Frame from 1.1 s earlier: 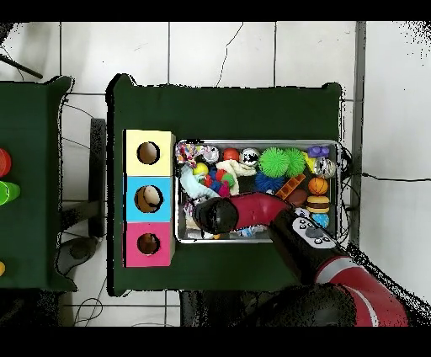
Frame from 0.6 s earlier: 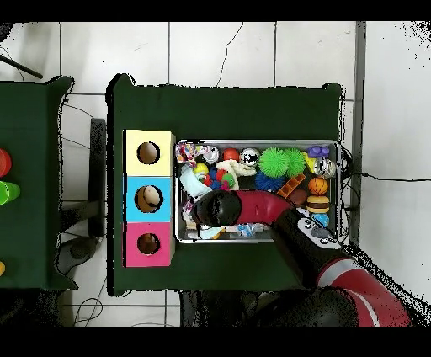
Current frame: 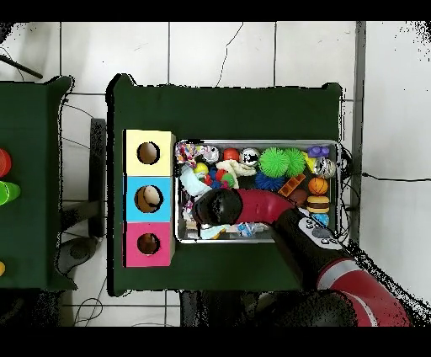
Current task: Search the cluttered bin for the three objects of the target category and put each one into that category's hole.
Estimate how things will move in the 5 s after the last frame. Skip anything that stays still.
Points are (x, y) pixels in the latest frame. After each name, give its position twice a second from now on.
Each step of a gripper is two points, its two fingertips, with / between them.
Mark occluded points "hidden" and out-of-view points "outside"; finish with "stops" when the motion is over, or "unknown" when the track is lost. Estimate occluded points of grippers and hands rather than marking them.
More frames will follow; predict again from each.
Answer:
light blue cloth: (201, 199) (205, 196) (207, 189) (211, 176) (214, 166) (221, 159) (228, 157) (229, 157) (230, 157) (231, 156) (233, 155)
multicolored speckled rope toy: (195, 212) (197, 207) (201, 199) (206, 189) (219, 181) (231, 176) (237, 175) (239, 174) (242, 172) (244, 171) (248, 169)
cream cloth: (234, 176) (234, 176) (233, 178) (231, 182) (227, 188) (224, 191) (222, 192) stops
red, green and blue knotted toy: (218, 181) (218, 180) (218, 178) (218, 176) (220, 175) (222, 176) (224, 176) stops
green spiky ball: (274, 162) (274, 162) (274, 162) hidden (274, 163) (276, 164) (279, 164) (280, 165) (282, 165) (283, 166) (286, 167)
second green spiky ball: (292, 162) (292, 162) (292, 162) (292, 162) hidden (293, 162) (295, 163) (297, 163) (299, 163) (301, 164) (303, 164)
gripper: (197, 214)/(197, 214) (201, 214)/(201, 214) (204, 203)/(204, 203) (213, 187)/(213, 187) (228, 175)/(228, 175) (241, 169)/(241, 169) (246, 165)/(246, 165) (247, 162)/(247, 162) (248, 162)/(248, 162) (249, 162)/(249, 162) (253, 162)/(253, 162)

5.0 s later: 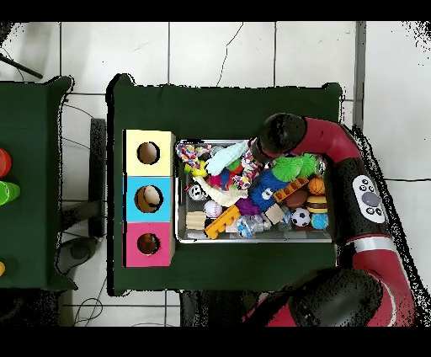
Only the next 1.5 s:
light blue cloth: (233, 155) (239, 150) (247, 146) (251, 144)
multicolored speckled rope toy: (249, 169) (260, 165) (274, 156) (283, 148)
gripper: (256, 162)/(256, 162) (268, 162)/(268, 162) (287, 152)/(287, 152) (298, 145)/(298, 145)

